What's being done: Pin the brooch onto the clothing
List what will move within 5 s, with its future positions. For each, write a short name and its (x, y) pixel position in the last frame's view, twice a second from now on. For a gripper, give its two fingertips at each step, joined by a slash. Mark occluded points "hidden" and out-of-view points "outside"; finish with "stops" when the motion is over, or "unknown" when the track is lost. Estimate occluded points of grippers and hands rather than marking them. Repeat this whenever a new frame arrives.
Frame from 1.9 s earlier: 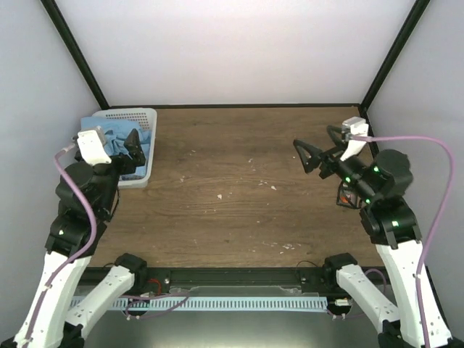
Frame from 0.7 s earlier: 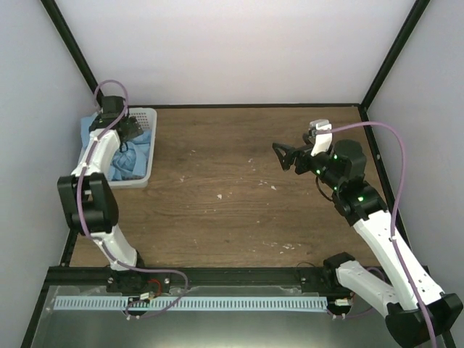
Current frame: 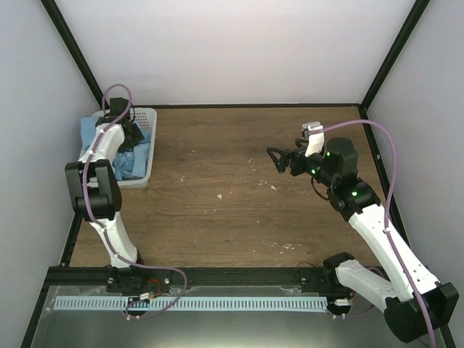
light blue shirt: (118, 147) (118, 116) (148, 141) (198, 170) (214, 200) (216, 205) (216, 205) (214, 203) (207, 194) (200, 185) (204, 181)
robot's left gripper: (132, 142)/(132, 142) (90, 52)/(90, 52) outside (213, 59)/(213, 59) (233, 168)/(233, 168) (245, 213)/(250, 217) (193, 171)/(215, 172) (204, 186)/(215, 185) (209, 157)/(209, 157) (194, 131)/(194, 131) (202, 136)/(202, 136)
robot's right gripper: (269, 149)/(295, 141) (269, 150)/(295, 141) (272, 148)/(298, 140) (277, 144)/(305, 138) (263, 166)/(285, 159) (251, 172)/(271, 170) (239, 180)/(255, 179) (241, 192)/(257, 191) (243, 175)/(260, 169) (241, 166)/(253, 146) (213, 156)/(228, 148)

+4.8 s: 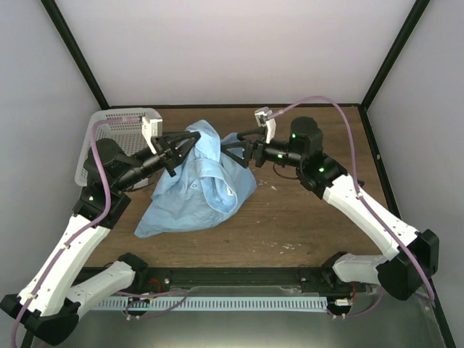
light blue shirt: (199, 185) (214, 175) (231, 156) (241, 153) (234, 178) (223, 179) (223, 179) (223, 179) (225, 180) stops
robot's left gripper: (201, 135)/(201, 135) (196, 139)/(196, 139) (167, 119)/(167, 119) (136, 110)/(136, 110) (172, 79)/(187, 74) (176, 135)/(199, 130) (218, 193)/(237, 197) (239, 203)/(260, 216) (250, 209)/(270, 227) (231, 205)/(252, 218) (224, 203)/(246, 213)
robot's right gripper: (222, 149)/(236, 137) (235, 155)/(238, 154) (304, 107)/(306, 108) (339, 87)/(339, 86) (294, 77)/(313, 83) (270, 118)/(297, 122) (288, 171)/(307, 179) (293, 179)/(306, 185) (296, 175)/(297, 176) (317, 152)/(319, 152) (267, 152)/(290, 153)

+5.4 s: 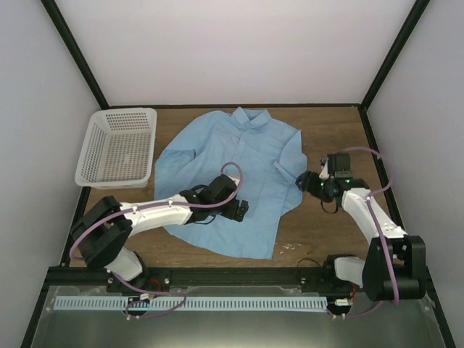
light blue shirt: (228, 182) (229, 182) (231, 182) (234, 182) (234, 183) (234, 183) (233, 183) (232, 183) (232, 183) (235, 185) (238, 186)
robot's left gripper: (226, 200)/(248, 209) (229, 196)/(251, 205) (227, 195)/(249, 203) (228, 193)/(250, 201) (231, 192)/(252, 199) (223, 190)/(244, 196) (223, 189)/(243, 195) (221, 188)/(242, 194) (221, 189)/(242, 194) (211, 188)/(232, 190) (212, 187)/(232, 189)
robot's right gripper: (298, 182)/(314, 190) (295, 194)/(302, 198) (317, 174)/(319, 175) (327, 169)/(329, 169) (279, 194)/(288, 197) (310, 174)/(335, 191) (283, 200)/(303, 215) (273, 186)/(297, 197) (278, 201)/(295, 213) (305, 205)/(319, 226) (280, 162)/(299, 173)

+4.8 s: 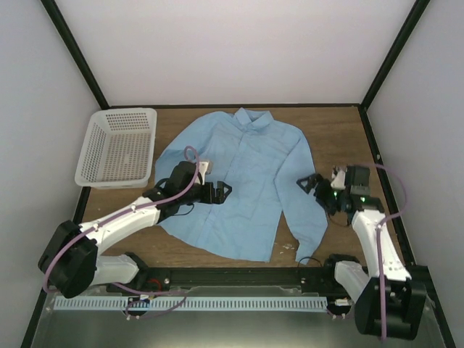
light blue shirt: (238, 186) (238, 186) (238, 186) (251, 180) (251, 180) (251, 180) (251, 180) (252, 179) (255, 178) (261, 180) (261, 180)
robot's left gripper: (212, 188)/(232, 190) (208, 184)/(228, 185) (221, 215)/(241, 218) (265, 213)/(282, 217) (199, 184)/(218, 181) (152, 208)/(166, 201) (161, 204)/(166, 202) (161, 177)/(161, 177) (174, 157)/(174, 157) (234, 221)/(241, 229) (192, 185)/(213, 187)
robot's right gripper: (298, 183)/(316, 199) (260, 144)/(279, 153) (263, 141)/(283, 150) (277, 124)/(297, 131) (250, 127)/(271, 130) (244, 157)/(266, 157) (245, 155)/(267, 154) (246, 166)/(267, 165) (244, 165)/(265, 165) (265, 152)/(285, 156) (232, 192)/(250, 190)

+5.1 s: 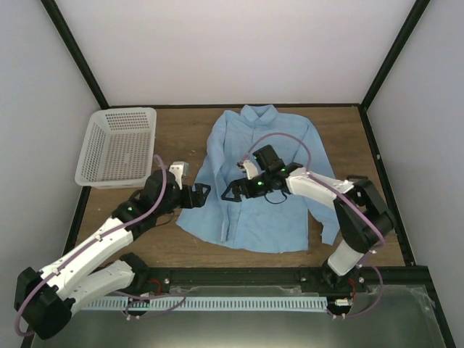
robot's left gripper: (190, 187)/(211, 188) (187, 195)/(207, 192) (176, 185)/(197, 182) (132, 165)/(157, 164) (153, 185)/(177, 183) (152, 196)/(176, 186) (170, 203)/(192, 195) (202, 213)/(222, 210) (160, 208)/(173, 200) (150, 235)/(165, 223) (152, 208)/(152, 208)
robot's right gripper: (223, 197)/(242, 193) (211, 208)/(232, 201) (210, 213)/(211, 213) (168, 179)/(169, 180) (211, 205)/(219, 206) (231, 190)/(251, 187) (245, 184)/(265, 181) (247, 184)/(268, 182) stops

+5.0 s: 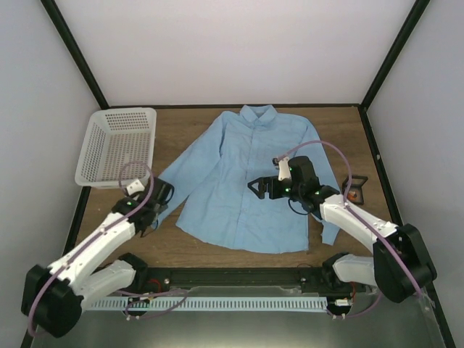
small black brooch box: (353, 190) (353, 190) (353, 190) (354, 189) (358, 186) stops
robot's left gripper: (151, 204)/(151, 204) (138, 166)/(138, 166) (117, 108)/(117, 108) (128, 110)/(128, 110) (127, 130)/(127, 130) (133, 198)/(133, 198) (132, 223)/(141, 208) (136, 189)/(155, 174) (212, 147)/(229, 142) (224, 141)/(240, 134) (207, 137)/(221, 129)
robot's right gripper: (250, 184)/(272, 182) (250, 186)/(271, 184) (232, 201)/(250, 197) (201, 230)/(216, 221) (225, 235)/(240, 228) (223, 234)/(239, 227) (222, 225)/(239, 217) (247, 188)/(267, 186) (251, 185)/(271, 184) (239, 206)/(257, 203) (202, 222)/(218, 213)

